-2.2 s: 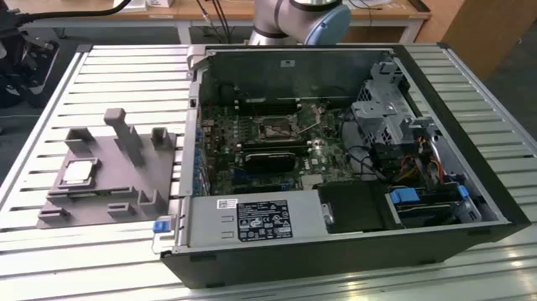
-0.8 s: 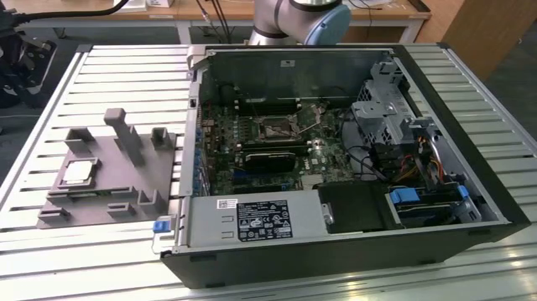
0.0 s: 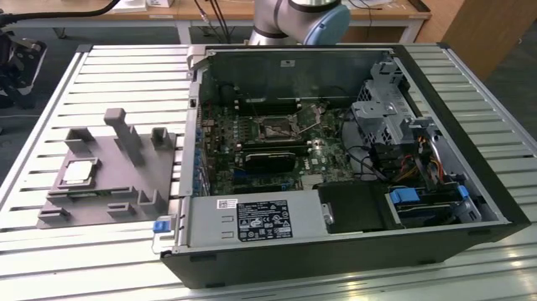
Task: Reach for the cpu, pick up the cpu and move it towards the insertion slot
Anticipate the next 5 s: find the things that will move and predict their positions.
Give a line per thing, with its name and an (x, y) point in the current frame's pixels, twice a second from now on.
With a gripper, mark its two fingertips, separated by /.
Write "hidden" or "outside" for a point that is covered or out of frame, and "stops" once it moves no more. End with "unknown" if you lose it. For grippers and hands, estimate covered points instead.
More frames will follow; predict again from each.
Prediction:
black robot gripper: (0, 106)/(30, 106) (0, 107)/(35, 107) (0, 108)/(40, 107) (0, 109)/(44, 108) (0, 113)/(51, 110) (0, 118)/(54, 114) (1, 124)/(58, 118) (4, 127)/(60, 122) (8, 130)/(63, 126) (11, 133)/(66, 128) (13, 135)/(68, 131)

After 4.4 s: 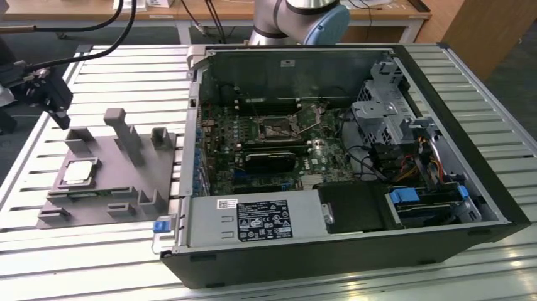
black robot gripper: (10, 132)/(65, 128) (13, 135)/(67, 131) (15, 137)/(69, 133) (18, 140)/(71, 136) (20, 142)/(73, 139) (23, 146)/(76, 143) (26, 150)/(78, 147) (29, 155)/(80, 151) (31, 157)/(81, 153) (34, 159)/(83, 156) (36, 161)/(85, 158)

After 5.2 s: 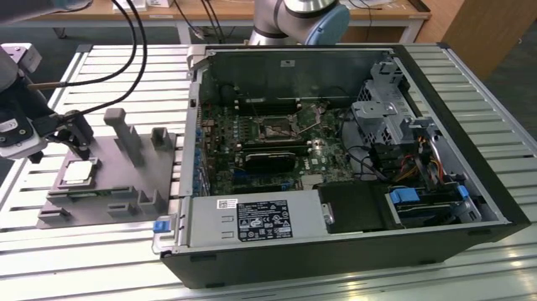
black robot gripper: (37, 162)/(86, 159) (39, 165)/(88, 161) (42, 167)/(90, 164) (44, 169)/(92, 166) (46, 171)/(93, 167) (50, 173)/(96, 170) (51, 174)/(97, 171) stops

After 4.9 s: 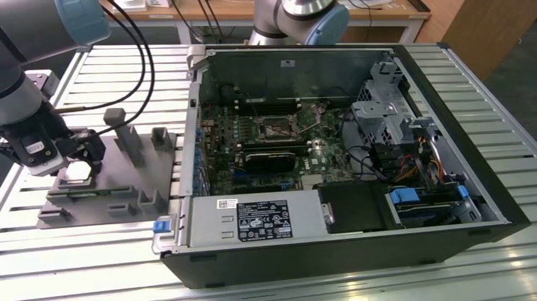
silver square CPU: (78, 171) (78, 171) (78, 171) (78, 171) (78, 171) (78, 171) (77, 171) (75, 169) (72, 166) (70, 163) (67, 161)
black robot gripper: (54, 175)/(98, 171) (57, 175)/(96, 172) (59, 176)/(94, 172) (60, 176)/(93, 172) (62, 176)/(92, 173) (63, 176)/(92, 173) (63, 176)/(91, 173) (61, 174)/(90, 171) (57, 171)/(87, 167) (54, 168)/(85, 165) (52, 166)/(83, 162)

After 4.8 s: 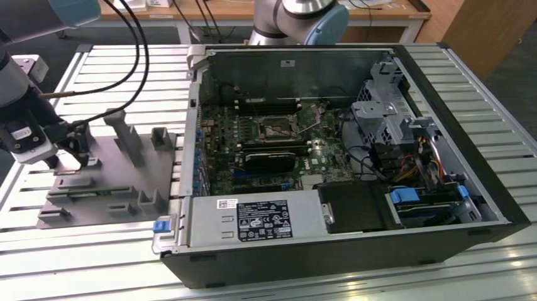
silver square CPU: (68, 161) (66, 159) (64, 157) (62, 155) (59, 153) (57, 150) (54, 147) (51, 144) (49, 141) (47, 138) (44, 135)
black robot gripper: (53, 166)/(84, 163) (51, 164)/(82, 161) (49, 162)/(80, 159) (47, 160)/(79, 157) (44, 158)/(77, 155) (41, 155)/(74, 152) (39, 152)/(72, 150) (36, 150)/(70, 147) (33, 146)/(68, 144) (30, 143)/(65, 141) (27, 140)/(63, 137)

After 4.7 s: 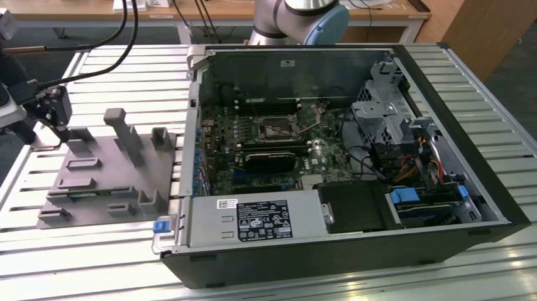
silver square CPU: (46, 137) (42, 133) (39, 130) (35, 126) (31, 122) (25, 116) (20, 109) (12, 100) (4, 90) (2, 79) (0, 73)
black robot gripper: (29, 142)/(65, 140) (25, 138)/(61, 136) (21, 135)/(58, 132) (17, 131)/(55, 128) (13, 127)/(51, 125) (7, 121)/(47, 118) (2, 113)/(42, 111) (0, 104)/(35, 101) (0, 94)/(27, 91) (0, 83)/(18, 80) (0, 76)/(13, 74)

